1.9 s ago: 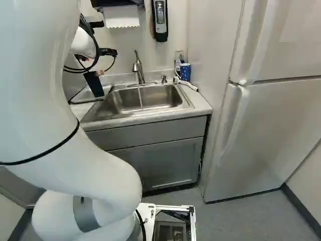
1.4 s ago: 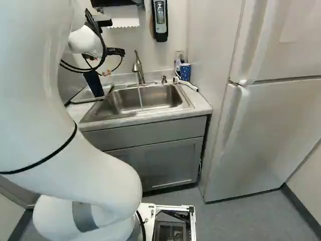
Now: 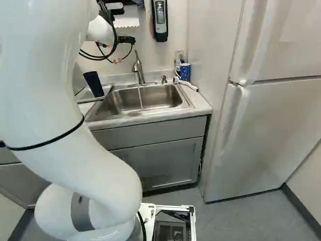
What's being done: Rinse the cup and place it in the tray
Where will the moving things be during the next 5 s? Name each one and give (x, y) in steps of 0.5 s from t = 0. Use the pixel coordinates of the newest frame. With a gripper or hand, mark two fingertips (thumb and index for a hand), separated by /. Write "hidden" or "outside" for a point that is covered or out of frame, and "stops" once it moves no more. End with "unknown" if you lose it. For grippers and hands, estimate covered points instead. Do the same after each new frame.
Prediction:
black robot gripper: (105, 46)/(134, 43) (109, 45)/(138, 42) (111, 46)/(138, 43) (112, 48)/(138, 46) (114, 49)/(138, 47) (115, 50)/(137, 47) (115, 50)/(137, 48) (114, 52)/(137, 49) (113, 54)/(137, 51) stops

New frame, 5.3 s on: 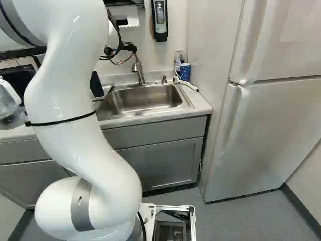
metal faucet handle: (136, 59) (136, 59) (136, 59) (136, 59) (136, 59) (136, 59) (137, 59) (137, 59) (137, 59) (145, 57) (148, 56)
black robot gripper: (111, 55)/(135, 53) (106, 56)/(132, 53) (103, 59)/(129, 56) (102, 66)/(127, 63) (101, 74)/(126, 71) (105, 81)/(132, 79) (107, 82)/(134, 80) (108, 83)/(135, 81) stops

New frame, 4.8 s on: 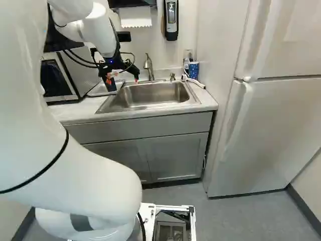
white game controller: hidden hidden (315, 149) (305, 142) (293, 137) hidden hidden hidden hidden hidden hidden
black robot gripper: (110, 83)/(136, 81) (110, 83)/(136, 81) (110, 83)/(136, 81) (110, 83)/(136, 81) (110, 83)/(136, 81) (110, 83)/(136, 81) (111, 84)/(137, 82) (114, 87)/(140, 84) (118, 90)/(144, 88) (123, 96)/(149, 93) (128, 102)/(154, 100)
hand on the left: outside outside (320, 127)/(302, 145) (307, 125)/(290, 139) (288, 123)/(278, 137) outside outside outside outside outside outside
hand on the right: outside outside (320, 160)/(299, 162) (314, 145)/(287, 153) (300, 136)/(274, 148) (319, 156)/(313, 158) outside outside outside outside outside

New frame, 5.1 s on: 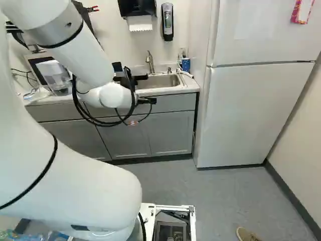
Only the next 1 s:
black robot gripper: (129, 103)/(155, 101) (131, 110)/(157, 107) (133, 116)/(159, 113)

